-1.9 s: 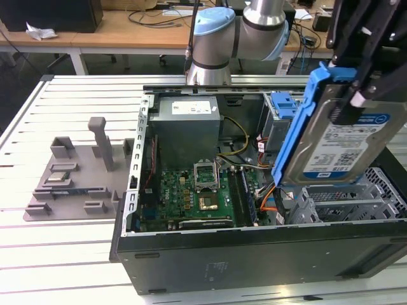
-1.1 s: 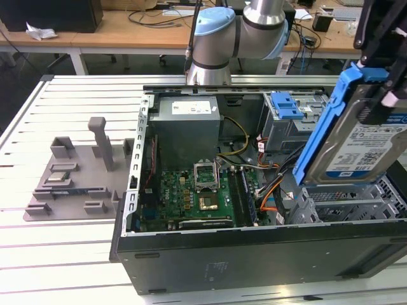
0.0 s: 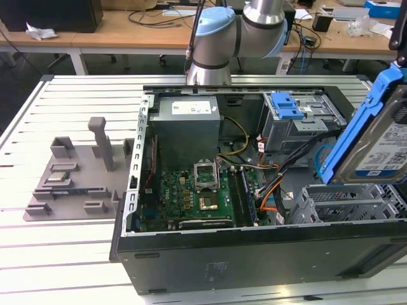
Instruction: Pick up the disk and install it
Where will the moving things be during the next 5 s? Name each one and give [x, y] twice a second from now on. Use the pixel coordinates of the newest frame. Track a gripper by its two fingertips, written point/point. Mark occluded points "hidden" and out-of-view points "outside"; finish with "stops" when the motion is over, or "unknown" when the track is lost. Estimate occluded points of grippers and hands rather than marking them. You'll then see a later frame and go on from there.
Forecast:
hard drive in blue caddy: [382, 133] [388, 140] [391, 145] [392, 147] [393, 150] [393, 151] [389, 143] [388, 142] stops

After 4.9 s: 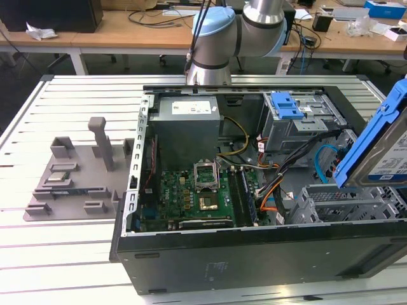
hard drive in blue caddy: [387, 143] [380, 146] [373, 149] [367, 152] [363, 158] [360, 163] [357, 167] [353, 171] [346, 183] [339, 196] [333, 207]
black two-finger gripper: outside outside outside [375, 150]/[371, 140] [370, 154]/[367, 145] [367, 159]/[363, 150] [363, 164]/[359, 154] [360, 168]/[356, 159] [360, 170]/[353, 156] [361, 171]/[349, 152] [361, 171]/[347, 150]

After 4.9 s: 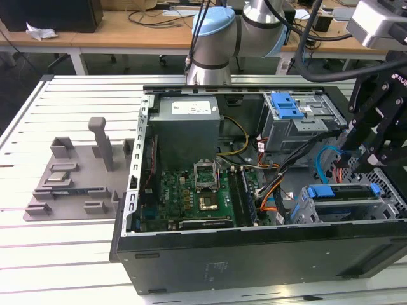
black two-finger gripper: [361, 172]/[347, 149] [359, 169]/[347, 151] [357, 167]/[348, 154] [354, 165]/[349, 156] [352, 163]/[350, 158] [358, 162]/[357, 157] [367, 161]/[365, 156] [372, 159]/[370, 155] [370, 155]/[368, 150] [365, 149]/[363, 145] [361, 148]/[359, 144]

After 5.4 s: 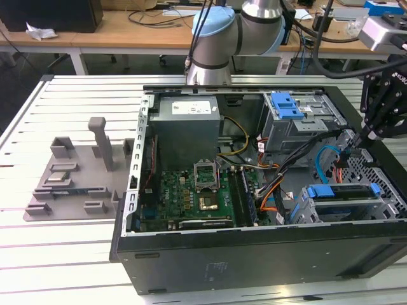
black two-finger gripper: [359, 147]/[357, 144] [361, 148]/[357, 143] [364, 150]/[358, 142] [366, 151]/[359, 141] [366, 152]/[357, 142] [361, 155]/[353, 144] [357, 157]/[348, 146] [356, 158]/[347, 146] [354, 156]/[349, 149] stops

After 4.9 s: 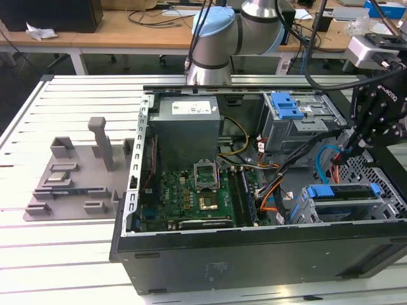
black SATA connector with cables: [342, 156] [338, 157] [337, 159] [341, 161] [344, 164] [348, 166] [352, 169] [352, 171] [352, 173] stops
black two-finger gripper: [353, 155]/[349, 150] [346, 157]/[343, 152] [344, 159]/[341, 154] [348, 162]/[345, 157] [353, 166]/[349, 161] [357, 169]/[354, 164] [361, 173]/[358, 168] [361, 176]/[358, 171] [361, 179]/[358, 174] [361, 182]/[358, 177] [361, 186]/[358, 180]

